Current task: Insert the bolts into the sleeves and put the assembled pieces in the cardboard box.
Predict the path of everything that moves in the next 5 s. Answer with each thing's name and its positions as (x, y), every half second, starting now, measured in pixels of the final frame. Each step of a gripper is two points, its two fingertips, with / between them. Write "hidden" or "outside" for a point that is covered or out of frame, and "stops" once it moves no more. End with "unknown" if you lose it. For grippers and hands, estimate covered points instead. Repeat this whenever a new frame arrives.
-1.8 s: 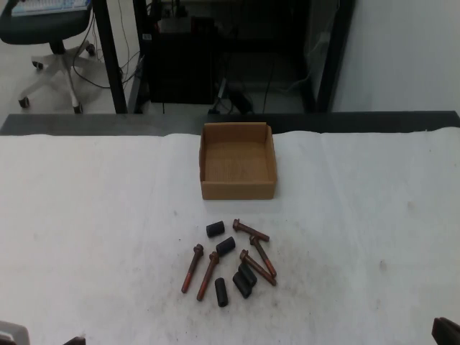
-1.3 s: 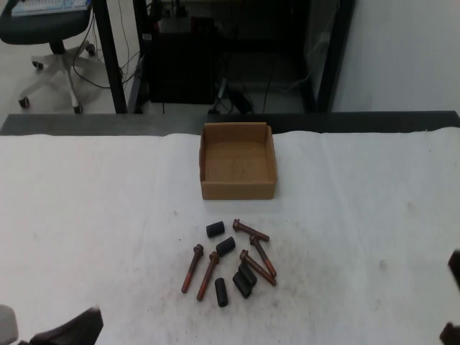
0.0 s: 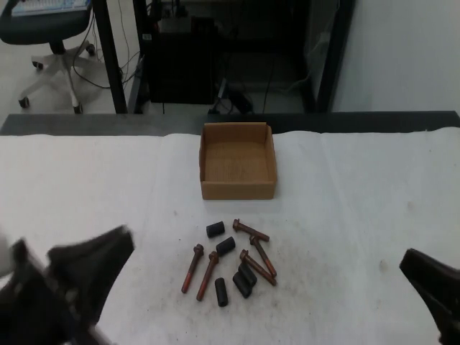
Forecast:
rusty bolt: (193, 268) (193, 268) (193, 268) (193, 268) (193, 268) (193, 268) (193, 268) (193, 268) (190, 266) (152, 165) (114, 104)
left gripper: (132, 239)/(126, 228) (152, 216)/(144, 206) (171, 193)/(163, 184) (155, 300)/(138, 289) (181, 267)/(166, 256) (199, 257)/(183, 245) (199, 271)/(184, 262) (198, 277)/(183, 268) (195, 272)/(187, 266) (157, 166)/(150, 161) (122, 97)/(115, 91)
right gripper: (401, 265)/(409, 251) (376, 228)/(381, 215) (350, 190)/(353, 179) (328, 193)/(326, 181) (328, 219)/(327, 208) (328, 230)/(327, 218) (328, 230)/(327, 218) (328, 230)/(327, 218) (329, 232)/(328, 221) (304, 238)/(303, 226) (265, 249)/(264, 238)

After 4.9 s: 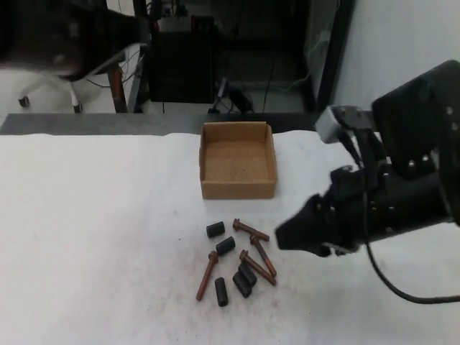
rusty bolt: (114, 65) (114, 188) (114, 218) (113, 221) (113, 224) (110, 224) (109, 224) (100, 100) (129, 77) (168, 81) (207, 84)
black sleeve: (221, 292) (221, 292) hidden hidden (221, 292) (222, 292) (222, 292) (217, 188) (222, 159) (229, 150) (236, 141)
left gripper: (121, 61)/(113, 55) (124, 178)/(117, 170) (124, 207)/(117, 200) (124, 210)/(117, 202) (124, 213)/(116, 205) (121, 212)/(114, 204) (120, 212)/(113, 204) (104, 93)/(96, 86) (133, 72)/(125, 64) (174, 74)/(165, 66) (215, 76)/(205, 69)
right gripper: (279, 243)/(277, 231) (246, 274)/(252, 265) (227, 303)/(241, 293) (217, 306)/(236, 295) (217, 293)/(241, 284) (220, 301)/(238, 292) (220, 303)/(229, 295) (212, 196)/(217, 186) (216, 169)/(221, 158) (223, 162)/(229, 150) (231, 155)/(238, 141)

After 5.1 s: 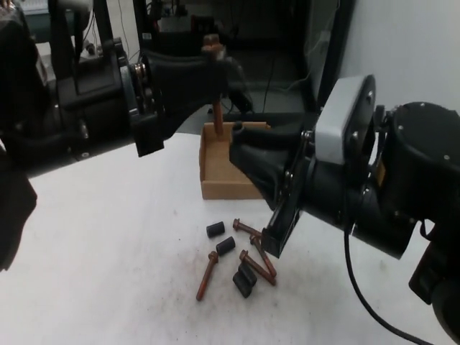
rusty bolt: (215, 85) (207, 75) (200, 66) (194, 88) (202, 87) (208, 95) (209, 105) (212, 121) (215, 138) (218, 162) (246, 160)
black sleeve: (238, 139) (229, 158) (219, 176) (220, 173) (219, 164) (218, 159) (218, 159) (218, 159) (218, 160) (218, 160) (243, 149)
left gripper: (224, 77)/(213, 69) (216, 68)/(206, 60) (208, 58)/(198, 52) (205, 81)/(193, 74) (212, 80)/(200, 74) (217, 88)/(205, 81) (217, 98)/(205, 91) (219, 116)/(208, 109) (227, 138)/(206, 121) (221, 137)/(195, 113) (190, 94)/(171, 76)
right gripper: (232, 153)/(239, 139) (223, 171)/(230, 158) (213, 189)/(221, 176) (213, 186)/(221, 173) (211, 177)/(219, 164) (210, 172)/(218, 159) (210, 172)/(218, 159) (210, 172)/(218, 159) (210, 172)/(218, 160) (210, 173)/(218, 160) (235, 159)/(243, 148)

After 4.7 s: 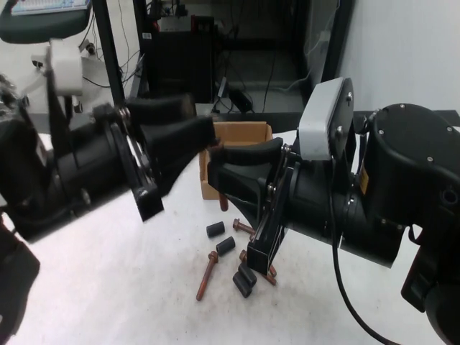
rusty bolt: (219, 174) (263, 151) (254, 144) (236, 154) (230, 164) (231, 164) (231, 164) (231, 164) (231, 164) hidden hidden
black sleeve: (218, 161) (259, 141) (252, 138) (234, 148) (229, 160) (229, 160) (229, 160) (229, 160) hidden hidden hidden
left gripper: (213, 131)/(190, 107) (175, 70)/(158, 56) (147, 265)/(125, 252) (141, 298)/(119, 281) (149, 277)/(124, 259) (169, 227)/(145, 213) (202, 246)/(182, 230) (218, 266)/(200, 254) (217, 279)/(201, 270) (219, 281)/(203, 272) (222, 280)/(206, 271)
right gripper: (210, 174)/(218, 161) (252, 149)/(259, 139) (248, 144)/(256, 137) (231, 152)/(239, 147) (232, 135)/(253, 128) (282, 146)/(300, 133) (328, 197)/(338, 179) (347, 241)/(346, 218) (348, 247)/(348, 222) (349, 250)/(349, 226) (349, 252)/(349, 227)

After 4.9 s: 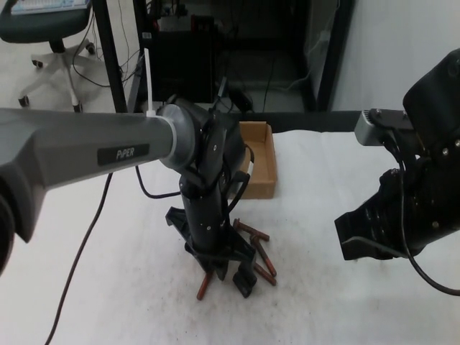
rusty bolt: (208, 275) (208, 274) (209, 274) (208, 273) (199, 210) (160, 203) (124, 256) (117, 288) stops
left gripper: (222, 280)/(206, 271) (221, 280)/(206, 272) (218, 278)/(203, 268) (214, 276)/(204, 268) (202, 213)/(195, 208) (166, 201)/(157, 195) (134, 249)/(124, 240) (128, 278)/(118, 269) stops
right gripper: (349, 252)/(349, 227) (349, 252)/(349, 227) (350, 254)/(350, 230) (351, 255)/(351, 231) (329, 231)/(327, 211) (287, 246)/(286, 231) (254, 273)/(258, 258) (245, 276)/(257, 263) (243, 290)/(256, 279) (243, 297)/(256, 286) (240, 292)/(253, 283)

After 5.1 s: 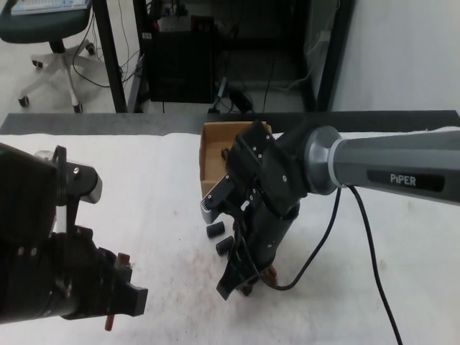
rusty bolt: (116, 292) (116, 292) (116, 292) (141, 135) (172, 111) (203, 86) (199, 76) (198, 77) (202, 90) (207, 119) (215, 141)
black sleeve: (242, 285) (242, 285) (244, 285) (242, 182) (224, 179) (206, 177) (214, 149) (210, 142) (210, 143) (211, 144) (214, 141)
left gripper: (128, 281)/(118, 272) (128, 281)/(118, 272) (128, 281)/(118, 272) (149, 127)/(139, 119) (181, 100)/(170, 92) (212, 74)/(200, 66) (209, 64)/(197, 56) (206, 66)/(195, 58) (211, 80)/(199, 72) (213, 110)/(200, 99) (220, 136)/(195, 112)
right gripper: (239, 290)/(252, 282) (241, 298)/(255, 288) (242, 295)/(251, 287) (236, 191)/(244, 180) (217, 192)/(225, 179) (198, 193)/(205, 177) (207, 164)/(215, 149) (202, 157)/(211, 142) (202, 159)/(211, 143) (202, 160)/(211, 144) (206, 156)/(215, 141)

